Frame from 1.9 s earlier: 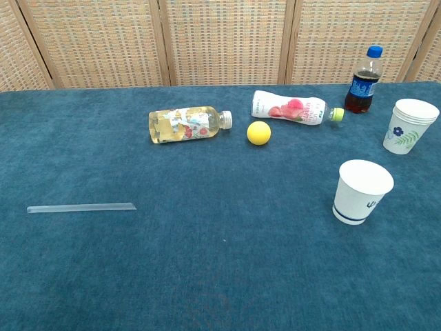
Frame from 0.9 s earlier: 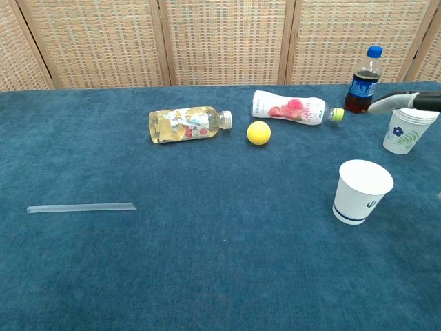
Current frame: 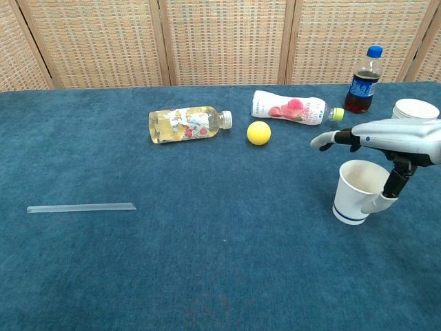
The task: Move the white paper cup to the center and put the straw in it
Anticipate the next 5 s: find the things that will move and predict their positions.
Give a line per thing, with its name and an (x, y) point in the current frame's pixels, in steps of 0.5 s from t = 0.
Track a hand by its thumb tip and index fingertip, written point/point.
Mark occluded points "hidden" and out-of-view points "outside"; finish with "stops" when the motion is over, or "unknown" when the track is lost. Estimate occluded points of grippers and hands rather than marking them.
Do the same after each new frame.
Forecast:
white paper cup with blue stripe: (361, 192) (338, 182) (288, 170) (216, 179) (198, 189) (199, 197) (191, 204) stops
right robot hand: (362, 210)/(312, 144) (337, 197)/(305, 155) (283, 186)/(261, 156) (210, 199)/(188, 166) (191, 210)/(173, 176) (192, 217)/(173, 182) (198, 224)/(162, 176) (220, 206)/(167, 142) (282, 150)/(214, 79) outside outside

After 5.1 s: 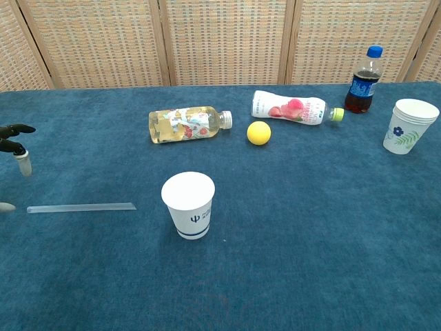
clear plastic straw: (81, 208) (81, 208) (82, 208) (82, 207) (75, 193) (57, 160) (64, 99) (110, 90) (161, 126) (173, 157) (176, 173)
left robot hand: (14, 208)/(27, 174) (35, 215)/(42, 192) (40, 211)/(46, 196) (44, 212)/(50, 200) (39, 197)/(46, 188) (22, 157)/(29, 152) (30, 72)/(39, 70) (83, 44)/(91, 43) (145, 69)/(150, 71) (158, 110)/(165, 112) (162, 129)/(169, 131)

